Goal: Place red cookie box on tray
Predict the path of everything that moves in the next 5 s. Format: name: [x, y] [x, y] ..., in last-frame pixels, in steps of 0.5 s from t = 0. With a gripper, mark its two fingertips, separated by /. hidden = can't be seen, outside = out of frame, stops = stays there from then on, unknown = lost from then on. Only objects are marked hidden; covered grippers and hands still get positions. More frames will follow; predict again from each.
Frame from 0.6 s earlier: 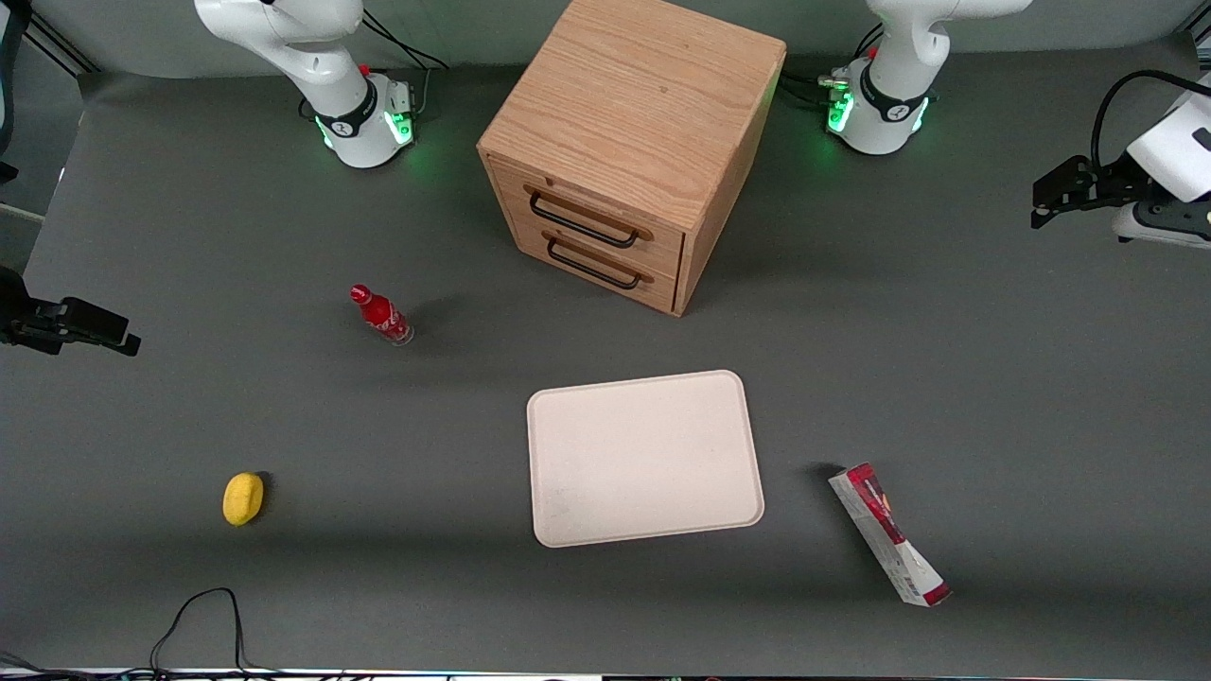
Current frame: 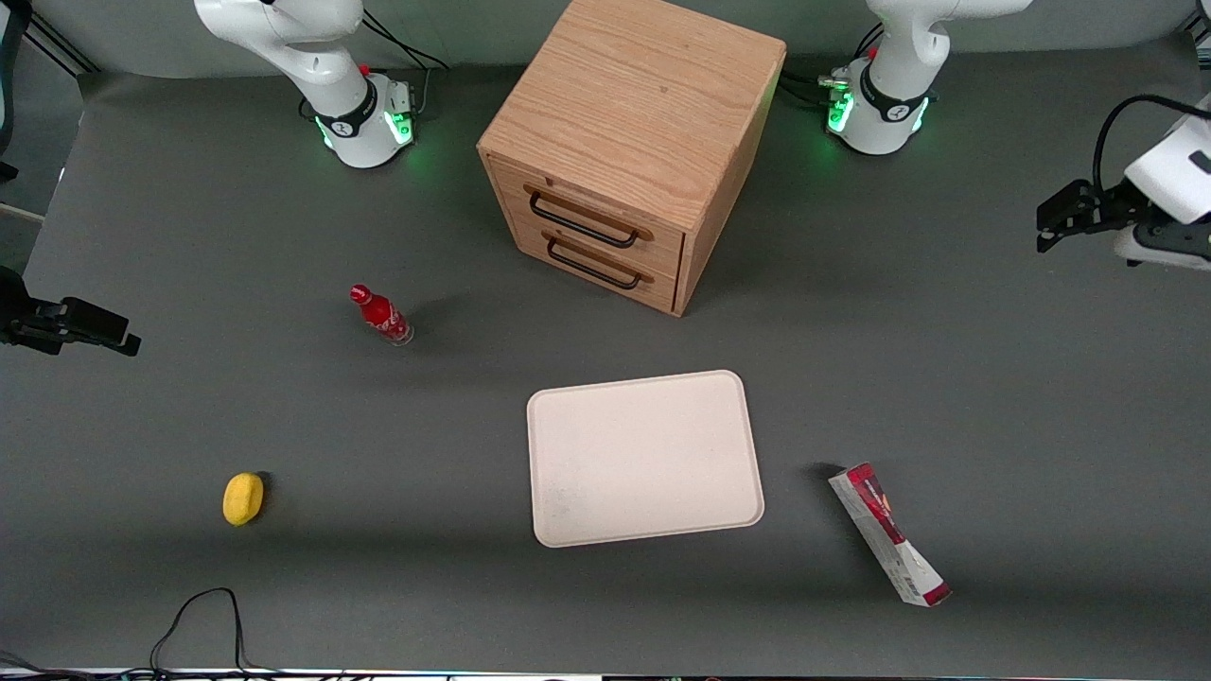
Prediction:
red cookie box: [889, 535] [889, 535] [889, 535] [890, 535] [891, 534] [916, 526] [963, 500] [954, 429] [847, 422] [762, 448] [742, 450]
gripper: [1041, 248]/[1124, 260] [1016, 331]/[1098, 332] [922, 456]/[983, 427] [871, 541]/[917, 508] [874, 541]/[908, 517] [896, 532]/[898, 531] [978, 499]/[981, 498] [976, 427]/[979, 427] [836, 415]/[839, 415] [748, 445]/[750, 445] [736, 452]/[738, 452]

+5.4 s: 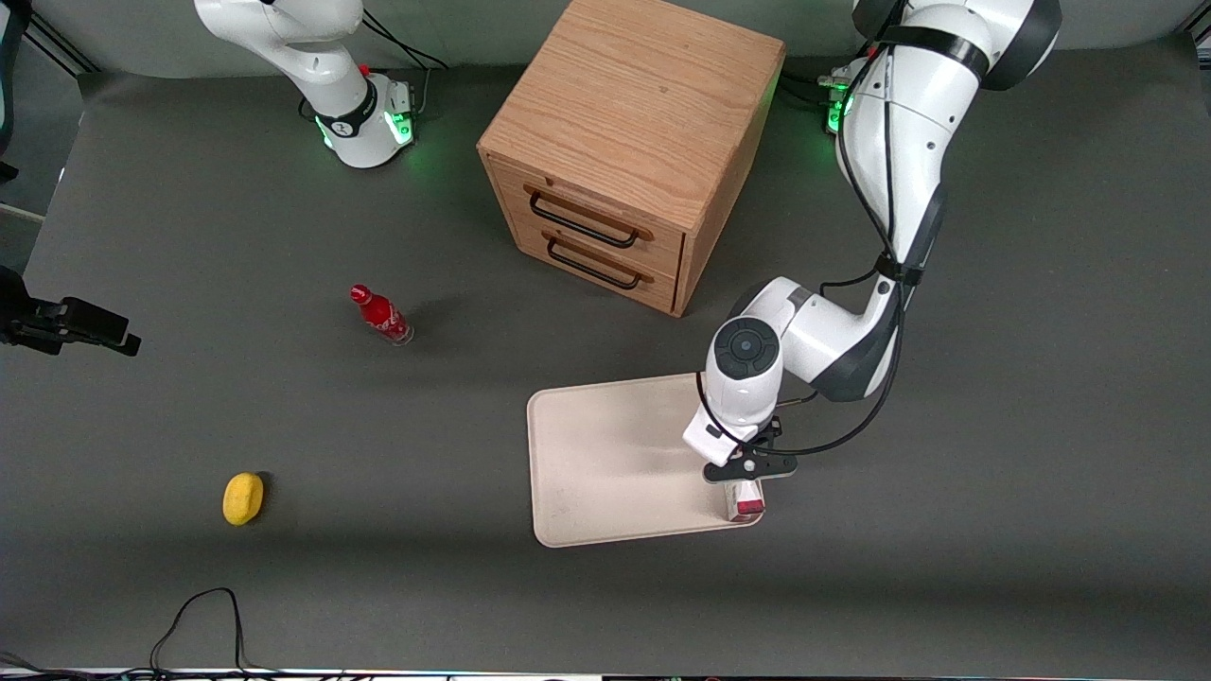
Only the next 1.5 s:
gripper: [734, 450]/[736, 449] [736, 465]/[778, 458] [939, 398]/[1017, 392] [1054, 273]/[1140, 271]

